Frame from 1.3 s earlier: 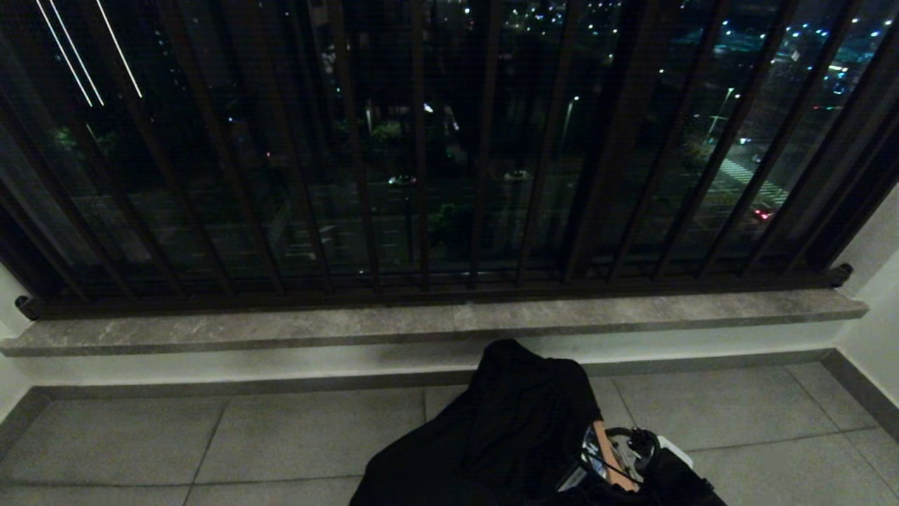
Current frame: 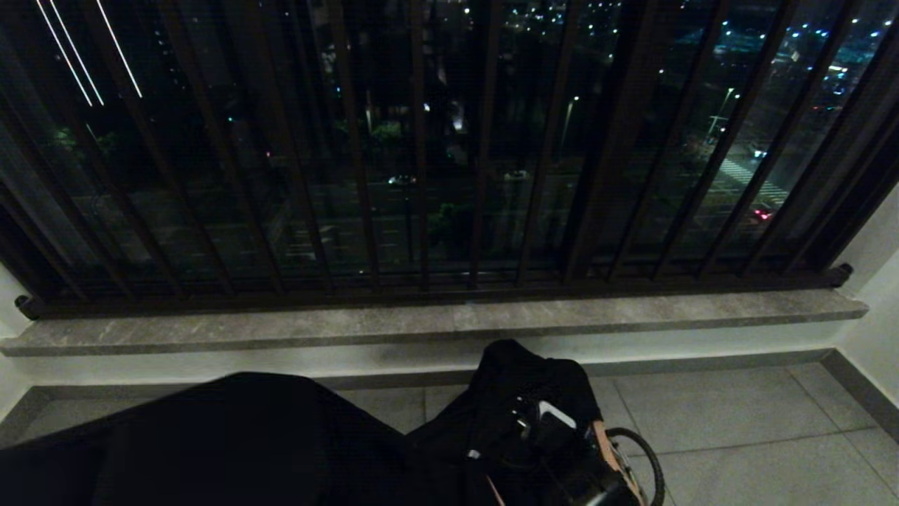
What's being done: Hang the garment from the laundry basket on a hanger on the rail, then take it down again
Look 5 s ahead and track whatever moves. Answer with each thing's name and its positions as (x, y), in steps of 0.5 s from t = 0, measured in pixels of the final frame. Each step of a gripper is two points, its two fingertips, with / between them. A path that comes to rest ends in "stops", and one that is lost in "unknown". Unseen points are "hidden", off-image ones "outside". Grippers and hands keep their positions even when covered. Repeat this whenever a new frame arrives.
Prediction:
left gripper: (525, 502)/(489, 493) (384, 499)/(344, 483) (235, 498)/(191, 480) (81, 498)/(52, 479) outside outside outside outside outside outside outside

